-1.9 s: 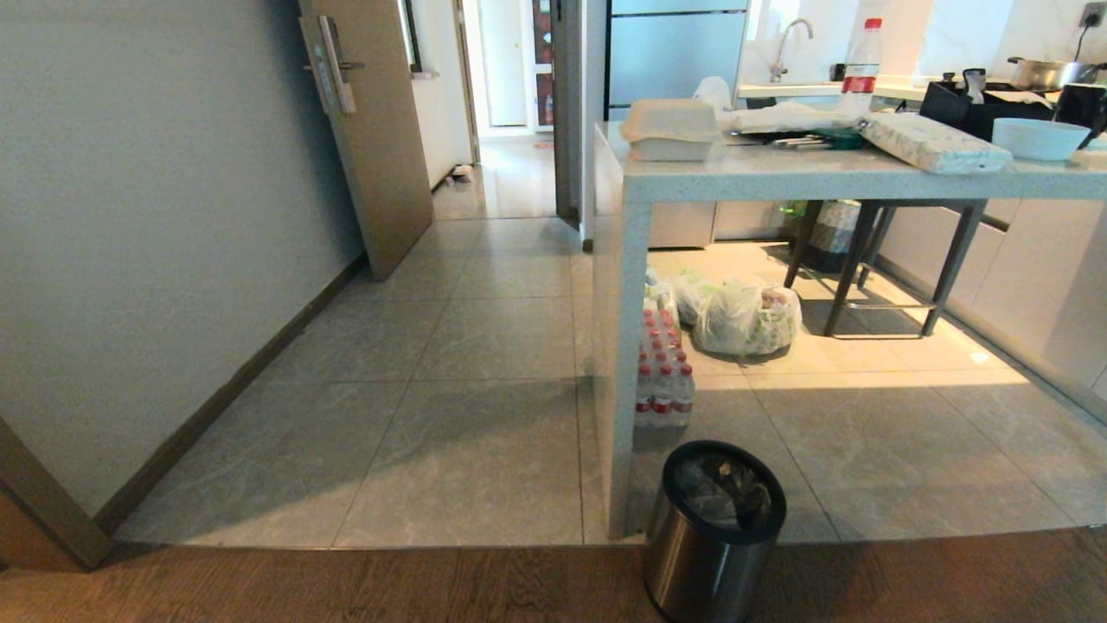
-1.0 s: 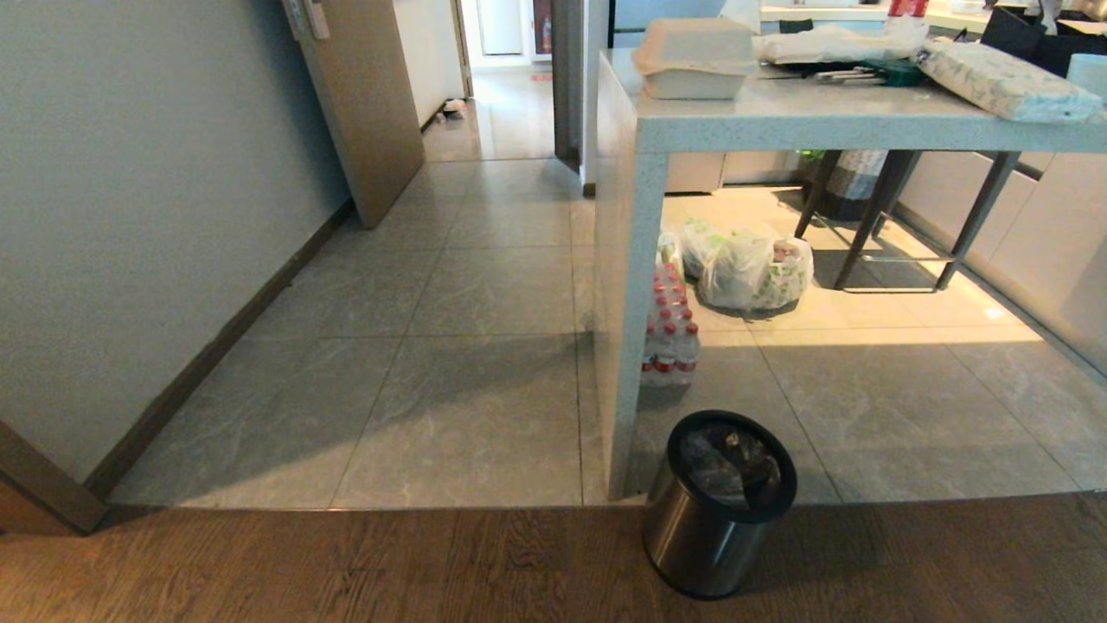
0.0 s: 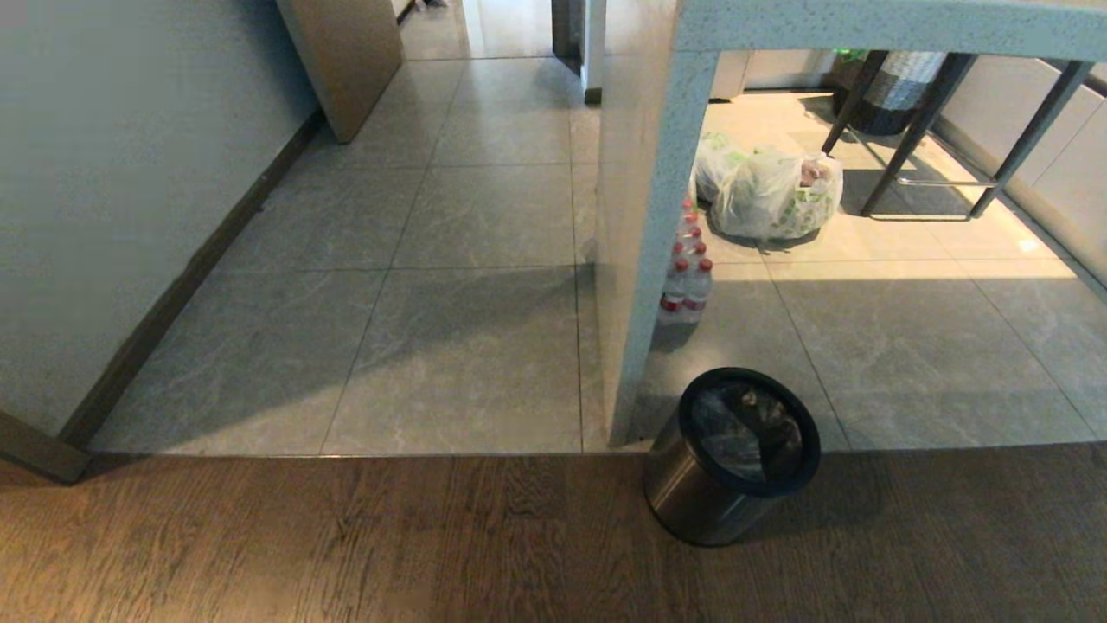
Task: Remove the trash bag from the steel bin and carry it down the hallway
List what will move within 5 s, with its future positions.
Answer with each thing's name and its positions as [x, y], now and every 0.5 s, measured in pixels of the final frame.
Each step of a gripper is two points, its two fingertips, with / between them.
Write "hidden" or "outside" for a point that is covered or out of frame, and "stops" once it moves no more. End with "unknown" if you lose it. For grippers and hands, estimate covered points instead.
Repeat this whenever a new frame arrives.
steel bin outer sleeve with black rim: [732, 455] [740, 434] [751, 415] [751, 415] [751, 415] [751, 415] [751, 415] [751, 415] [751, 415] [742, 413] [747, 405]
steel inner bin with black base: [728, 459] [736, 438] [745, 419] [745, 419] [745, 419] [745, 419] [745, 419] [745, 419] [745, 419] [732, 418] [709, 424]
translucent plastic trash bag: [745, 434] [757, 417] [770, 405] [770, 405] [770, 405] [770, 405] [770, 405] [770, 405] [770, 405] [764, 403] hidden
robot's right gripper: outside outside outside outside [799, 330]/[817, 329] [668, 398]/[711, 392] [678, 429]/[731, 414] [663, 420]/[719, 404] [669, 411]/[698, 402] [686, 404]/[700, 400] [713, 378]/[727, 373]

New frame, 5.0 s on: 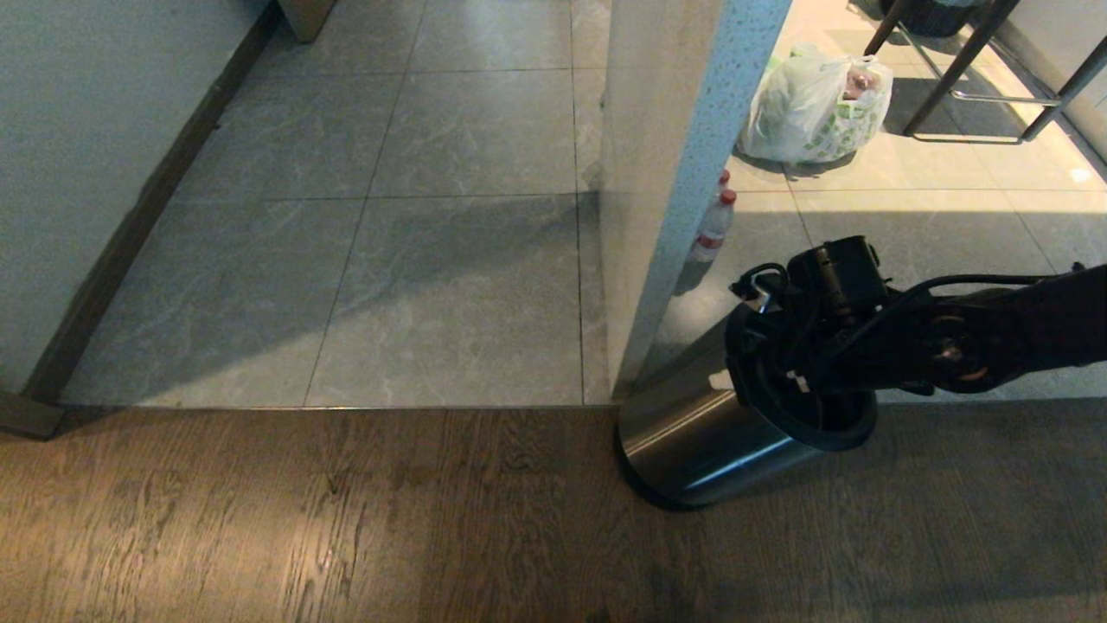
steel bin outer sleeve with black rim: [747, 405] [775, 384] [836, 373] [928, 358] [986, 360] [1018, 404] [1011, 426] [982, 417] [974, 415] stops
robot's right gripper: [713, 378]/[727, 373] [749, 357]/[763, 351] [831, 345]/[846, 338] [962, 331]/[979, 323] [1065, 311]/[1088, 307] [1064, 336]/[1092, 337] [1015, 367]/[1036, 370] [969, 369]/[985, 373] [951, 372]/[998, 384] [933, 361]/[965, 368] [886, 407]/[887, 407]

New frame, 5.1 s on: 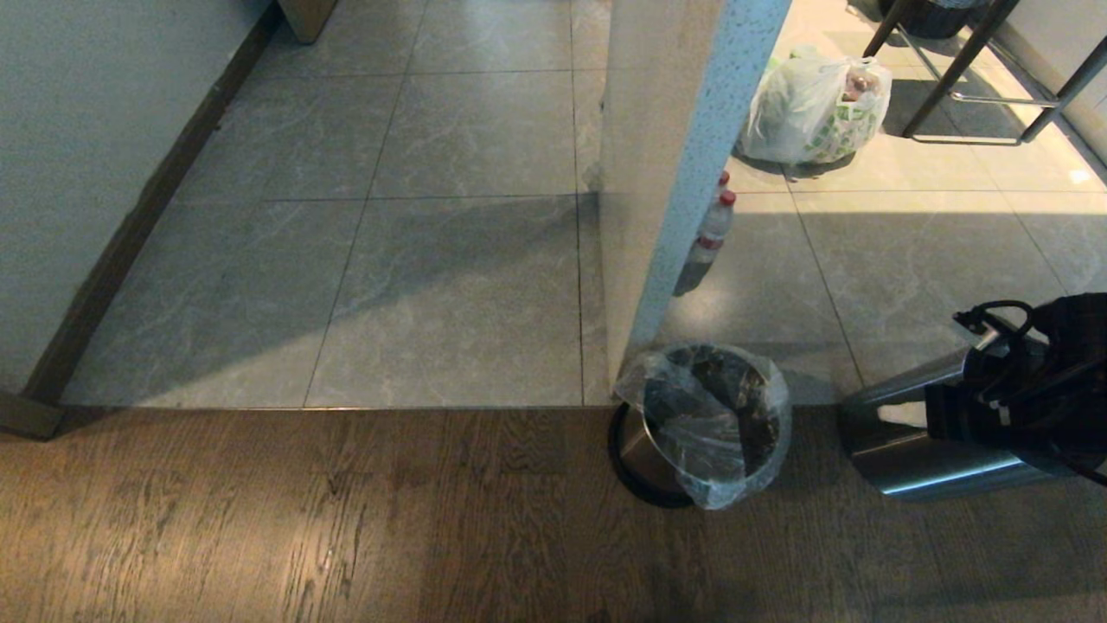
robot's right gripper: [883, 412]/[884, 412] [841, 437]/[852, 438] [799, 419]/[834, 426] [764, 402]/[804, 407] [755, 395]/[787, 397] [760, 397]/[765, 397] [767, 391]/[768, 391] [764, 386]/[765, 386] [727, 399]/[729, 399] [711, 413]/[712, 412] [698, 415]/[707, 411]

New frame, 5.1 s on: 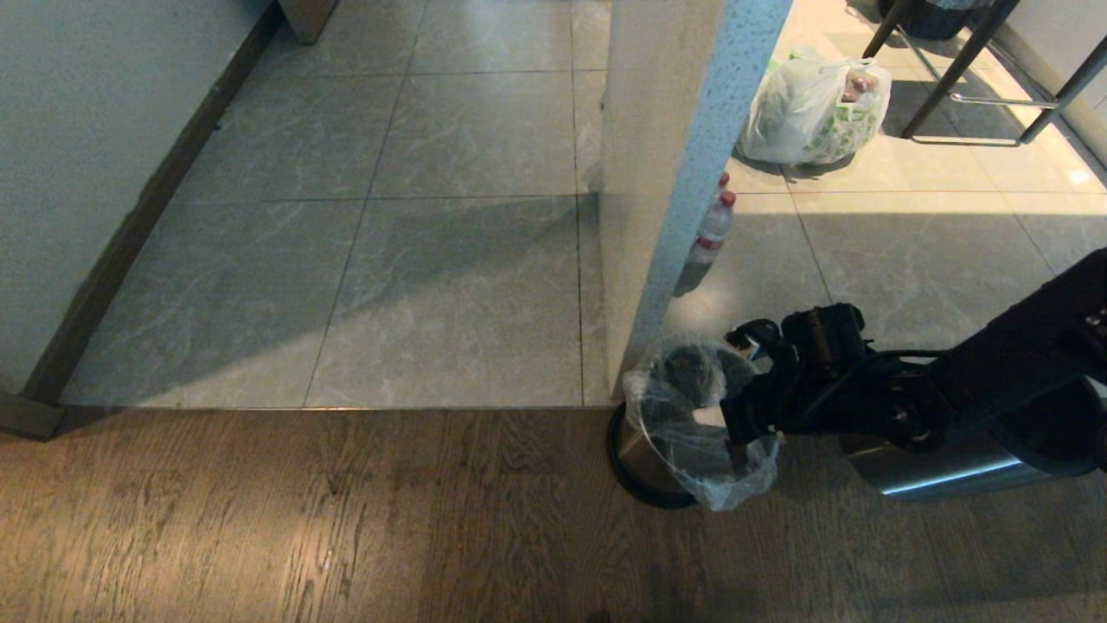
robot's right gripper: [695, 417]/[709, 409] [675, 431]/[710, 409] [673, 453]/[713, 417] [664, 457]/[706, 417] [653, 451]/[695, 412] [668, 459]/[711, 421] [676, 448]/[722, 414] [675, 441]/[721, 407] [672, 447]/[717, 413] [665, 443]/[709, 410] [663, 448]/[707, 416]

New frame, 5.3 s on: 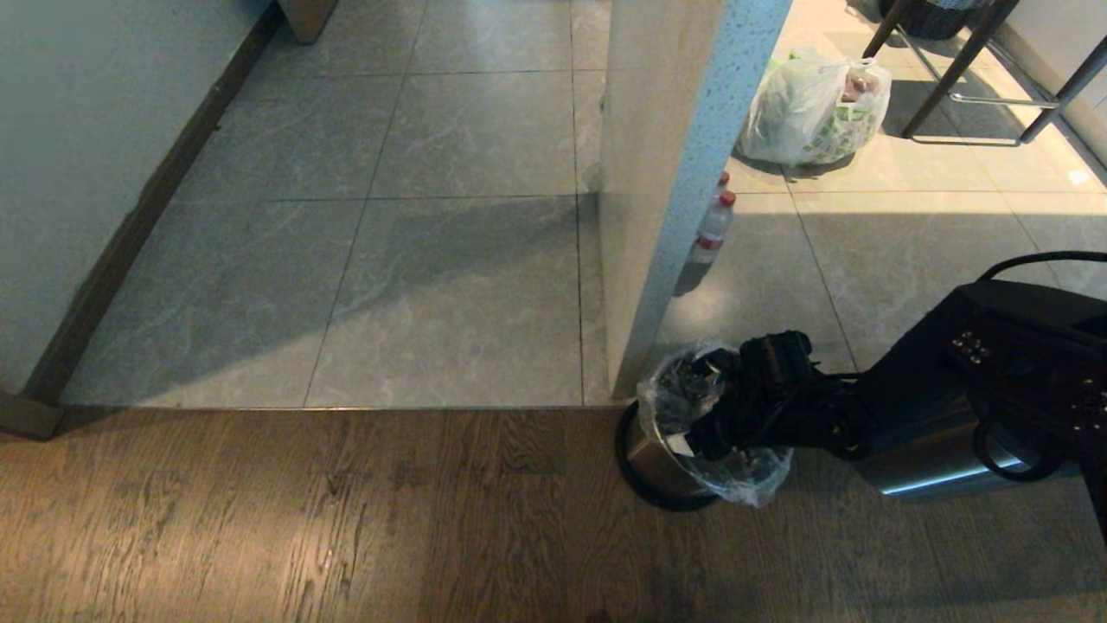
translucent plastic trash bag: [714, 424] [714, 424] [716, 417] [768, 388] [820, 358] [940, 440] [1020, 541] [1012, 567] [980, 558] [987, 568] [994, 578]
robot's right gripper: [660, 445]/[704, 413] [674, 443]/[702, 423] [693, 411]/[694, 411] [733, 366]/[734, 366] [844, 324]/[846, 324] [1051, 411]/[1053, 410] outside outside outside stops

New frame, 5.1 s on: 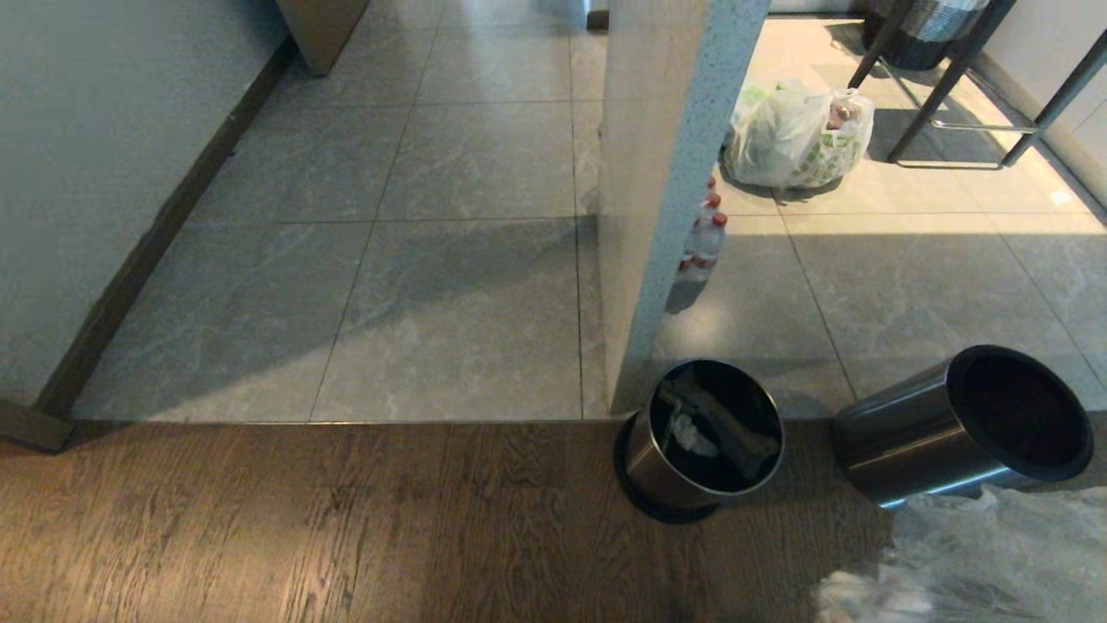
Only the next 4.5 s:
steel bin outer sleeve with black rim: [962, 427] [945, 450] [931, 472] [919, 495] [916, 503] [933, 503] [964, 498] [999, 494] [1033, 491] [1053, 488]
steel inner bin with black base: [699, 441] [693, 462] [687, 485] [683, 509] [682, 517] [703, 518] [738, 517] [779, 515] [830, 513] [863, 512]
translucent plastic trash bag: [995, 580] [1019, 580] [1000, 588] [1044, 588] [1049, 588] [1049, 588] [1047, 588] [1058, 588] [1059, 588] [1050, 588]

